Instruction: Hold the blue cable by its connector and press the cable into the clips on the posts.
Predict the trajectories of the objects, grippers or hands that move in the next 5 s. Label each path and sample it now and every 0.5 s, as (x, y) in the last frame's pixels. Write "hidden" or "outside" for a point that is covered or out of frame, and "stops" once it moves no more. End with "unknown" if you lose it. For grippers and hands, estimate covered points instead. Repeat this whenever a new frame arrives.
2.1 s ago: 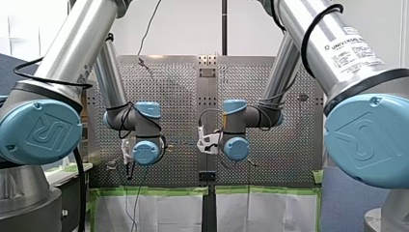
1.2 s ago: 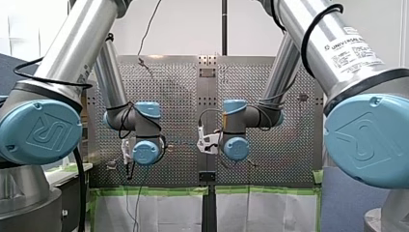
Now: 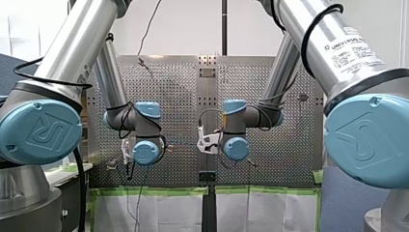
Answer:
blue cable: (144, 178) (144, 178) (144, 178) (144, 178) (144, 178) (142, 181) (137, 186) (138, 178) (140, 170) (140, 162) (138, 155)
robot's left gripper: (161, 141) (161, 141) (161, 141) (161, 141) (161, 141) (155, 151) (152, 155) (154, 146) (157, 126) (156, 106) (151, 96)
robot's right gripper: (218, 138) (218, 138) (218, 138) (218, 137) (218, 137) (215, 145) (220, 165) (215, 152) (204, 121) (204, 98) (205, 79)

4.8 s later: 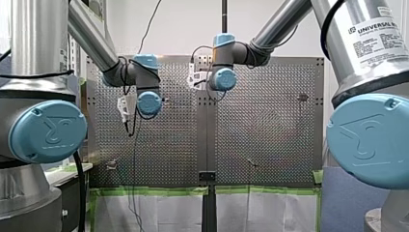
blue cable: (138, 158) (137, 152) (135, 146) (132, 142) (127, 138) (123, 135) (121, 135) (120, 134) (121, 133) stops
robot's left gripper: (152, 100) (149, 90) (146, 78) (138, 68) (131, 65) (126, 63) (126, 67) stops
robot's right gripper: (205, 84) (203, 74) (201, 65) (197, 62) (194, 54) (192, 57) (194, 57) (196, 57) (199, 60) (203, 64) (203, 69)

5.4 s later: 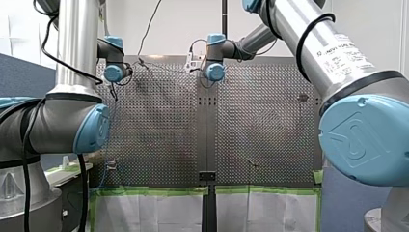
blue cable: (120, 130) (122, 133) (125, 137) (128, 138) (132, 136) stops
robot's left gripper: (128, 69) (128, 72) (123, 75) (127, 76) (134, 60) (138, 60) (139, 63) (135, 61) (131, 60) (137, 63) (144, 60)

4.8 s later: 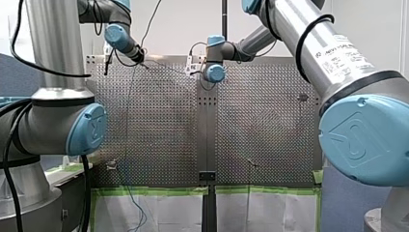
blue cable: (132, 135) (132, 135) (132, 136) (133, 135) (133, 135) (133, 135) (132, 136) (132, 138) (130, 133) (130, 128) (134, 123)
robot's left gripper: (141, 57) (149, 62) (152, 63) (155, 63) (154, 62) (153, 61) (154, 62) (160, 75) (170, 96) (174, 117) (182, 129)
robot's right gripper: (200, 74) (201, 74) (201, 74) (201, 74) (200, 75) (200, 75) (200, 76) (205, 88) (209, 101) (215, 111) (226, 122)

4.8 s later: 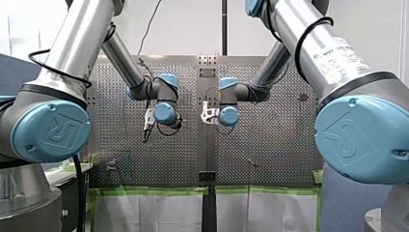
blue cable: (131, 124) (137, 122) (141, 121) (145, 122) (150, 124) (155, 126) (160, 128) (163, 128) (166, 129) (168, 129) (170, 128)
robot's left gripper: (178, 123) (184, 131) (187, 144) (192, 156) (200, 158) (209, 165) (221, 176) (228, 166) (233, 172) (235, 169) (237, 167)
robot's right gripper: (221, 118) (232, 137) (242, 161) (255, 174) (269, 173) (285, 171) (293, 163) (296, 171) (298, 167) (300, 165) (307, 163)

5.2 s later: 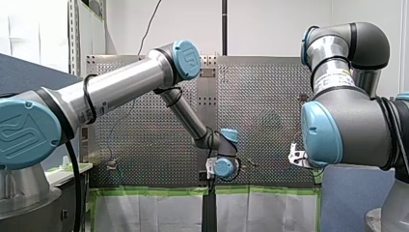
robot's left gripper: (237, 164) (235, 161) (232, 162) (228, 158) (227, 161) (222, 159) (224, 163) (240, 171) (247, 169) (251, 164) (253, 167)
robot's right gripper: (307, 163) (308, 161) (305, 159) (308, 155) (305, 152) (310, 151) (308, 151) (305, 152) stops

